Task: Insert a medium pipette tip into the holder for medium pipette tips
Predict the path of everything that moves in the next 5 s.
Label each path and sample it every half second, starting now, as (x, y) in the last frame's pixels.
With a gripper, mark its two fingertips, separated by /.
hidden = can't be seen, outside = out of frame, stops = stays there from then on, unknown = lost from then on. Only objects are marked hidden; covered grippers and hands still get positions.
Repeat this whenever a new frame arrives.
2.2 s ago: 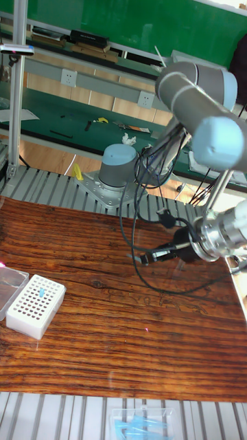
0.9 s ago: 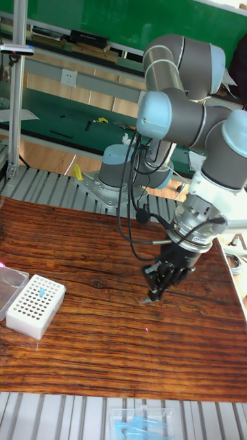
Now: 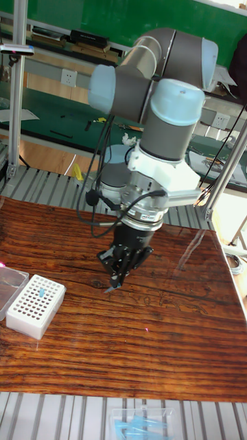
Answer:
blue pipette tip: (113, 288) (107, 287) (100, 284) (87, 279) (74, 274) (70, 274) (63, 274) (56, 273) (54, 272) (52, 271) (53, 274)
black two-finger gripper: (113, 285)/(118, 286) (107, 283)/(112, 284) (100, 280)/(105, 281) (86, 274)/(92, 274) (72, 268)/(79, 267) (67, 268)/(74, 266) (60, 268)/(67, 266) (53, 269)/(60, 267) (50, 266)/(57, 264) (47, 264)/(54, 262) (48, 267)/(55, 265)

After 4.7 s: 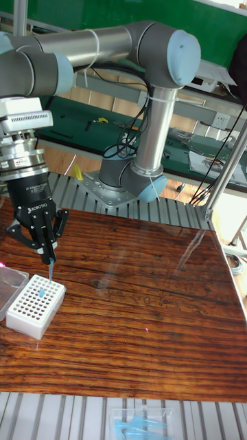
blue pipette tip: (51, 270) (54, 276) (52, 279) (51, 281) (49, 282) (44, 285) (39, 289) (37, 293) (36, 294) stops
black two-finger gripper: (46, 263)/(53, 261) (49, 270)/(56, 268) (48, 273)/(55, 271) (46, 275)/(53, 273) (45, 276)/(51, 274) (40, 279)/(47, 277) (35, 284)/(42, 281) (33, 287)/(40, 285) (31, 289)/(39, 286) stops

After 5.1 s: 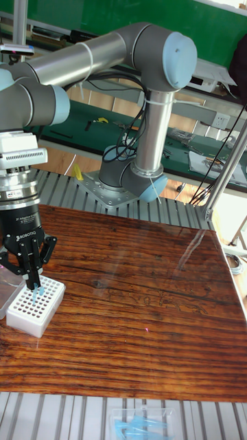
blue pipette tip: (35, 294) (35, 295) (35, 296) (34, 296) (33, 298) (33, 304) stops
black two-finger gripper: (31, 289)/(38, 286) (31, 290)/(38, 287) (31, 290)/(38, 288) (30, 290)/(37, 288) (30, 290)/(38, 287) (29, 290)/(41, 285) (36, 284)/(44, 281) (42, 278)/(47, 277) (44, 272)/(48, 272) (40, 268)/(44, 268) (36, 263)/(40, 263)

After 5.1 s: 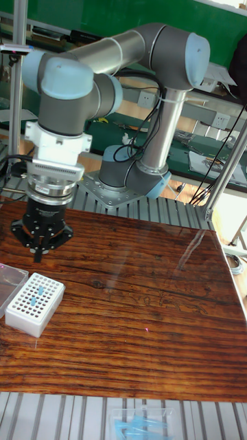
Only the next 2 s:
black two-finger gripper: (35, 262)/(39, 263) (64, 261)/(67, 262) (99, 260)/(103, 260) (104, 262)/(107, 263) (102, 265)/(105, 266)

